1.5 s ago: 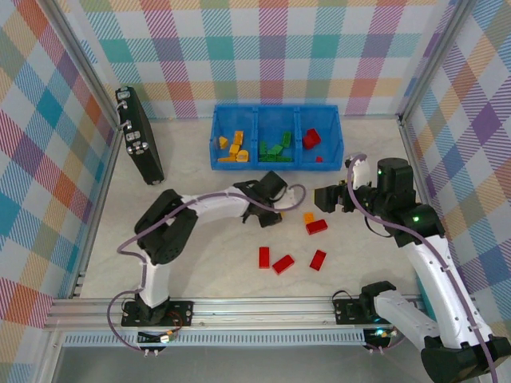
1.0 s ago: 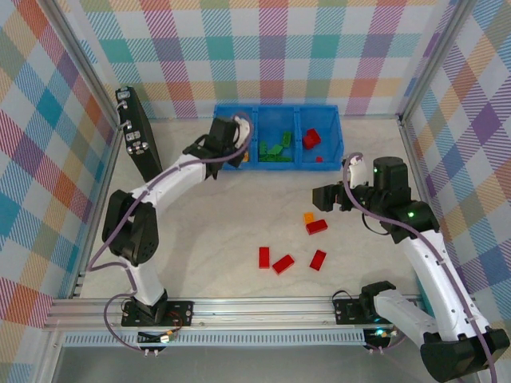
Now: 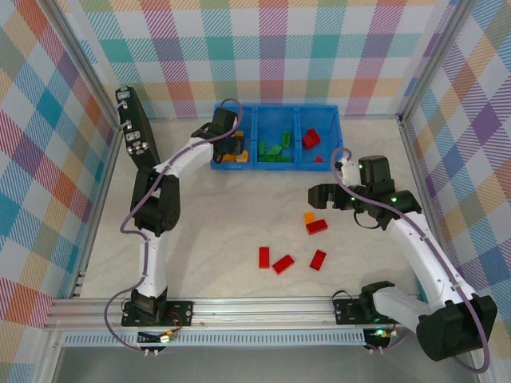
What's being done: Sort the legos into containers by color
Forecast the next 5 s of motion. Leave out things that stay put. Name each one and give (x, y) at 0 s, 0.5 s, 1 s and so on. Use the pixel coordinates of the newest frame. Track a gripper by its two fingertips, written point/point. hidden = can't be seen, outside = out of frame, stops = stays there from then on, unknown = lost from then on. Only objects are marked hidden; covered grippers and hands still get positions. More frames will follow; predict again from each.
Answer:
small yellow lego brick: (309, 217) (309, 217) (309, 217) (309, 217) hidden hidden hidden hidden (227, 144) stops
robot's left gripper: (225, 143)/(238, 145) (256, 156)/(270, 160) (291, 196)/(305, 199) (298, 211)/(315, 214) (296, 213)/(314, 214) (303, 214)/(314, 214) (292, 215)/(298, 215) (237, 141)/(244, 140) (221, 129)/(228, 128) (221, 129)/(235, 126) (202, 100)/(221, 98)
robot's right gripper: (310, 195)/(334, 194) (311, 194)/(335, 193) (313, 194)/(337, 190) (316, 198)/(339, 190) (316, 201)/(339, 192) (316, 200)/(339, 192) (317, 199)/(341, 191) (318, 199)/(343, 196) (321, 205)/(345, 215) (321, 215)/(341, 232) (318, 217)/(337, 235)

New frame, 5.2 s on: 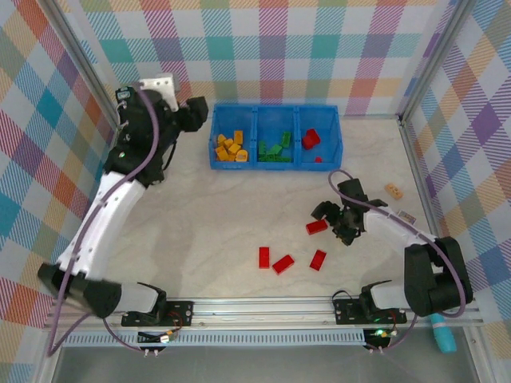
red lego brick: (316, 227) (317, 217) (317, 207) (318, 185) (317, 152) (314, 152) hidden (314, 155) stops
red lego brick: (318, 260) (318, 260) (318, 260) (318, 260) (318, 260) (318, 260) (318, 260) (318, 260) (319, 251) (320, 240) (322, 229)
robot's left gripper: (179, 101)/(200, 99) (156, 146)/(180, 147) (144, 181)/(170, 185) (160, 210)/(183, 219) (179, 216)/(198, 232) (179, 219)/(197, 239) (169, 206)/(191, 229) (168, 193)/(192, 219) (167, 189)/(191, 217) (166, 191)/(190, 219) (148, 190)/(177, 219)
robot's right gripper: (316, 218)/(336, 235) (308, 219)/(327, 231) (318, 226)/(327, 231) (312, 175)/(321, 175) (311, 134)/(319, 133) (307, 147)/(323, 145) (313, 149)/(335, 148) (308, 226)/(329, 233) (314, 251)/(335, 263) (319, 257)/(330, 262) (319, 220)/(328, 223)

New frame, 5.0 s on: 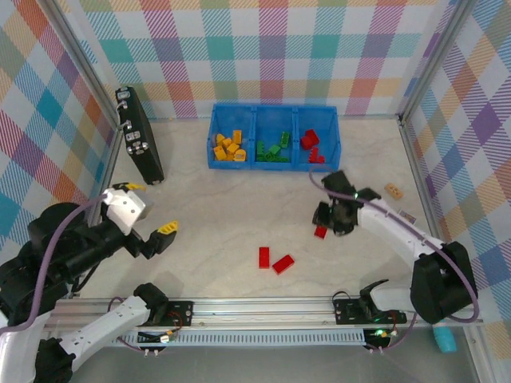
red lego brick: (322, 229) (316, 179) (315, 151) (317, 155) stops
red lego brick: (283, 264) (283, 264) (283, 264) (283, 264) (283, 264) (283, 264) (283, 264) (283, 264) (283, 265) (301, 250) hidden
robot's left gripper: (148, 190)/(177, 219) (129, 191)/(162, 222) (122, 192)/(156, 222) (123, 191)/(157, 222) (127, 191)/(160, 223) (138, 187)/(170, 218) (128, 188)/(162, 217) (129, 189)/(163, 220) (129, 189)/(162, 220) (129, 189)/(162, 220) (136, 184)/(169, 215)
robot's right gripper: (319, 222)/(328, 225) (314, 143)/(323, 144) (310, 138)/(319, 139) (308, 135)/(322, 134) (317, 147)/(337, 148) (308, 242)/(325, 253) (280, 253)/(300, 266) (274, 253)/(292, 269) (276, 259)/(288, 270) (291, 254)/(299, 259) (326, 175)/(335, 177)

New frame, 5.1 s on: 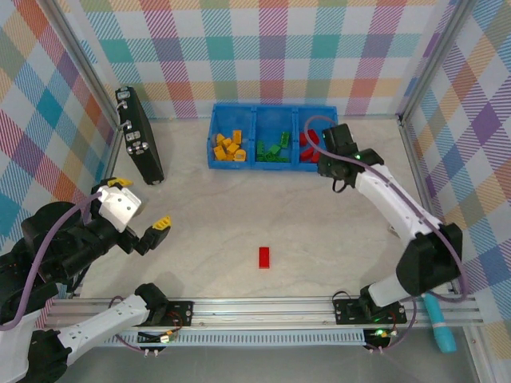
red lego brick: (264, 257) (264, 257) (264, 257) (264, 257) (264, 257) (268, 257) (272, 258) hidden hidden hidden (314, 146)
robot's left gripper: (136, 184)/(169, 214) (136, 184)/(169, 213) (135, 184)/(169, 212) (134, 184)/(168, 212) (134, 185)/(168, 213) (130, 188)/(164, 216) (130, 188)/(164, 215) (130, 189)/(165, 216) (137, 185)/(172, 210) (140, 181)/(176, 201) (135, 171)/(176, 177)
robot's right gripper: (325, 165)/(334, 166) (314, 141)/(323, 141) (309, 139)/(323, 139) (279, 174)/(303, 175) (254, 248)/(280, 248) (262, 261)/(279, 260) (276, 260)/(284, 259) (319, 176)/(328, 177) (308, 139)/(316, 139) (305, 140)/(317, 140) (307, 127)/(329, 126)

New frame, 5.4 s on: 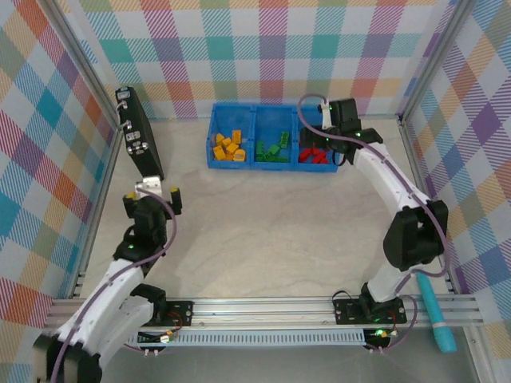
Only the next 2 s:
robot's left gripper: (136, 193)/(169, 189) (159, 193)/(187, 190) stops
robot's right gripper: (305, 136)/(329, 134) (318, 179)/(344, 174) (328, 216)/(356, 212) (330, 191)/(357, 188) (335, 185)/(360, 184)

